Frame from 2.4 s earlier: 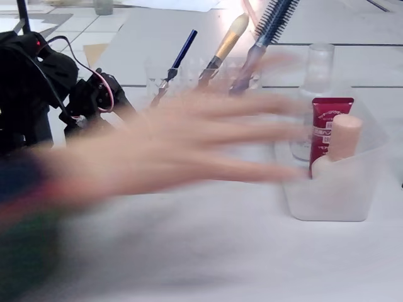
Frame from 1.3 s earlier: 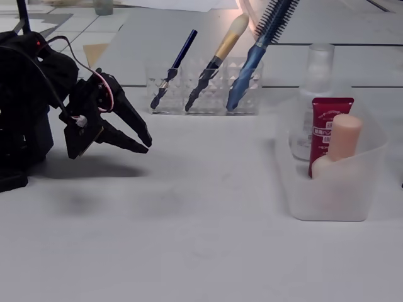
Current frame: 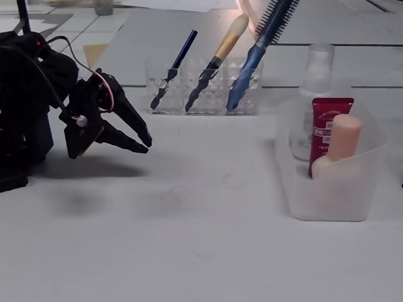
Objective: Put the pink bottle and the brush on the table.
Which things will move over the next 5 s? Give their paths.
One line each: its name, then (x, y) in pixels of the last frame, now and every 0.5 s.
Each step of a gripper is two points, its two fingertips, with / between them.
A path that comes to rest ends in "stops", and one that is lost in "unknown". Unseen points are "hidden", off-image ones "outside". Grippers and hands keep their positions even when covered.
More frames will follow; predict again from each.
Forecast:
gripper: (147, 151)/(147, 151) (147, 151)/(147, 151) (147, 151)/(147, 151) (147, 148)/(147, 148) (145, 119)/(145, 119) (143, 108)/(143, 108) (163, 120)/(163, 120) (189, 118)/(189, 118) (214, 131)/(216, 127) (258, 132)/(262, 119) (291, 142)/(295, 122)

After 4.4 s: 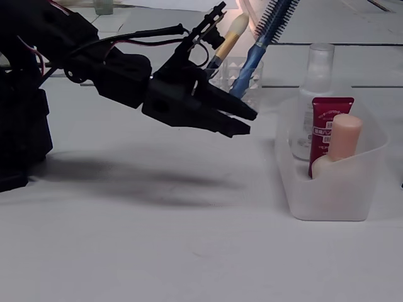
pink bottle: (338, 163) (338, 163) (338, 163) (338, 163) (338, 163) (338, 163) (338, 163) (338, 162) (338, 160) (325, 138) (312, 115)
gripper: (251, 132)/(255, 121) (285, 140)/(289, 120) (318, 133)/(318, 113) (351, 133)/(348, 113) (356, 148)/(351, 127) (364, 150)/(358, 132) (363, 154)/(359, 143) (367, 145)/(363, 138) (366, 145)/(363, 138) (367, 125)/(365, 117) (354, 83)/(352, 77)

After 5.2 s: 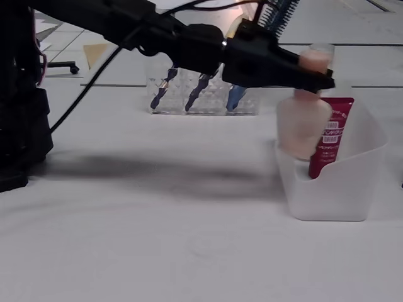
pink bottle: (307, 106) (251, 96) (195, 120) (135, 156) (74, 200) (63, 217) (54, 231) (53, 238) (52, 245) (47, 247) (45, 248)
gripper: (335, 77)/(334, 71) (277, 73)/(278, 68) (223, 93)/(227, 88) (153, 148)/(165, 143) (76, 195)/(97, 189) (46, 227)/(70, 221) (46, 228)/(71, 220) (44, 247)/(68, 239) (39, 251)/(64, 243) (29, 259)/(70, 247) (23, 260)/(109, 235)

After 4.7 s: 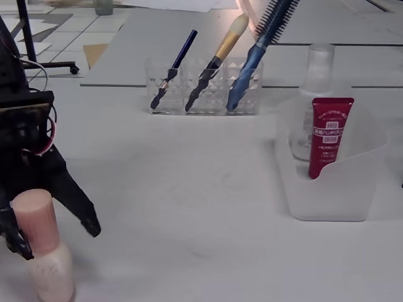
gripper: (29, 261)/(87, 243) (23, 254)/(118, 227) (12, 237)/(122, 214) (6, 201)/(129, 182) (40, 147)/(137, 133) (140, 92)/(182, 79) (208, 85)/(200, 72) (233, 46)/(213, 40) (243, 45)/(225, 42) (248, 39)/(229, 37) (243, 56)/(224, 54)

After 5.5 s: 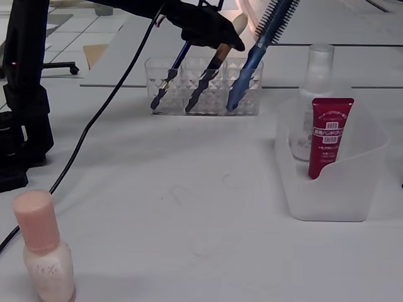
makeup brush with gold band: (217, 61) (217, 61) (217, 60) (216, 57) (215, 48) (207, 29) (194, 2) (172, 1) (141, 42) (107, 94) (91, 133)
gripper: (244, 48)/(228, 46) (239, 61)/(229, 60) (236, 61)/(232, 60) (236, 60)/(233, 60) (235, 48)/(232, 48) (227, 21)/(225, 21) outside outside (158, 43)/(158, 42) (132, 104)/(133, 102) (129, 171)/(130, 170)

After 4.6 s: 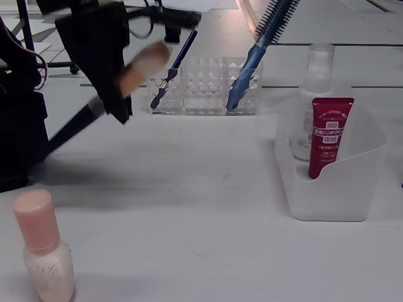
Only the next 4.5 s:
makeup brush with gold band: (101, 104) (88, 140) (76, 176) (64, 212) (65, 220) (67, 227) (69, 235) (72, 243) (74, 250) (74, 250)
gripper: (131, 120)/(132, 118) (132, 179)/(133, 177) (101, 221)/(103, 219) (95, 230)/(96, 228) (95, 242)/(97, 239) (98, 244)/(100, 240) (104, 250)/(112, 233) (109, 251)/(122, 221) (122, 240)/(143, 204) (160, 176)/(208, 139)

